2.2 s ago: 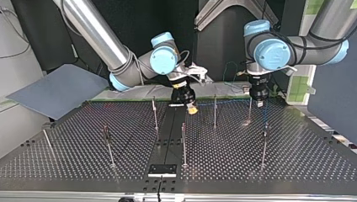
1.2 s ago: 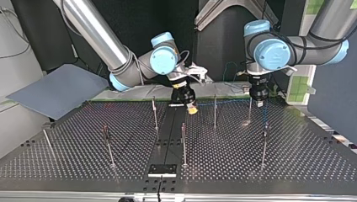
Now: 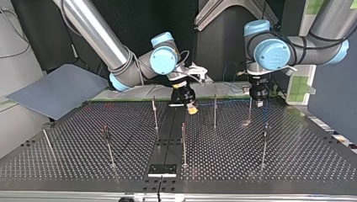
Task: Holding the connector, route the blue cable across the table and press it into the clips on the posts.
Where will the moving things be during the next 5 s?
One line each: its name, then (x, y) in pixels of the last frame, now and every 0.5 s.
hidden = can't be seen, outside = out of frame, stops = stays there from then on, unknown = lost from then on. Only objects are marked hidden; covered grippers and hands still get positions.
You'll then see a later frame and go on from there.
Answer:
blue cable with connector: (250, 99) (250, 99) (250, 99) (250, 98) (248, 97) (246, 96) (248, 98) (249, 97) (245, 93) (242, 94) (241, 98)
robot's left gripper: (260, 105) (260, 105) (261, 106) (262, 106) (254, 104) (248, 102) (251, 104) (257, 104) (248, 96) (241, 98) (240, 102)
robot's right gripper: (193, 107) (193, 107) (193, 107) (193, 98) (193, 97) (193, 97) (195, 106) (194, 102) (190, 94) (187, 93) (184, 98)

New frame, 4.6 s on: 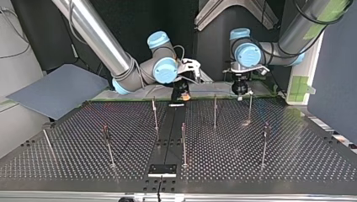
blue cable with connector: (241, 95) (241, 98) (241, 104) (240, 109) (239, 108) (238, 104) (238, 100) (237, 98) stops
robot's left gripper: (240, 99) (240, 103) (240, 110) (244, 119) (241, 114) (236, 108) (230, 102) (224, 100) (215, 98) (203, 98) (204, 102)
robot's right gripper: (186, 93) (184, 99) (177, 102) (171, 107) (172, 107) (173, 106) (175, 105) (175, 105) (176, 106) (174, 107) (172, 108)

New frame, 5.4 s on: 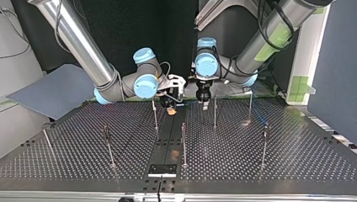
robot's left gripper: (203, 106) (201, 116) (202, 118) (204, 114) (205, 112) (205, 112) (204, 111) (206, 113) (206, 116) (206, 120) (208, 123)
robot's right gripper: (172, 108) (172, 108) (172, 108) (171, 108) (171, 107) (171, 108) (170, 108) (169, 112) (163, 118) (162, 119) (159, 122)

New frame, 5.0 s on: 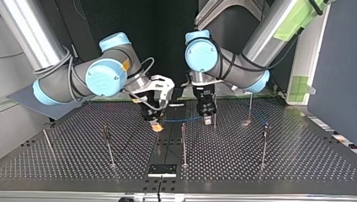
blue cable with connector: (231, 102) (230, 104) (228, 107) (225, 114) (223, 121) (222, 121) (221, 119) (219, 114) (216, 109) (213, 108) (213, 108)
robot's left gripper: (208, 123) (210, 127) (214, 136) (210, 146) (213, 153) (213, 149) (209, 143) (202, 130) (193, 123) (172, 116) (168, 128)
robot's right gripper: (159, 122) (157, 124) (153, 126) (147, 129) (138, 134) (134, 135) (134, 135) (133, 135) (133, 135) (131, 137) (128, 138)

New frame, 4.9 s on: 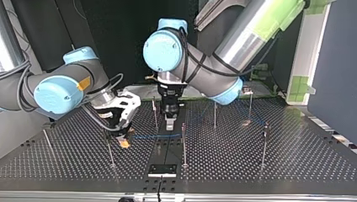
robot's left gripper: (169, 124) (167, 140) (167, 138) (170, 149) (168, 147) (166, 144) (169, 142) (165, 137) (169, 121) (170, 109) (173, 103)
robot's right gripper: (129, 138) (127, 138) (127, 139) (127, 139) (127, 139) (127, 139) (126, 139) (127, 137) (132, 131) (139, 116) (140, 100)

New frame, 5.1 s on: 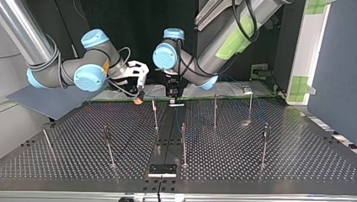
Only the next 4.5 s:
robot's left gripper: (172, 102) (169, 104) (168, 101) (167, 101) (167, 108) (174, 112) (173, 117) (171, 111) (165, 101) (152, 96)
robot's right gripper: (140, 97) (135, 90) (132, 91) (133, 89) (130, 95) (123, 101) (117, 105) stops

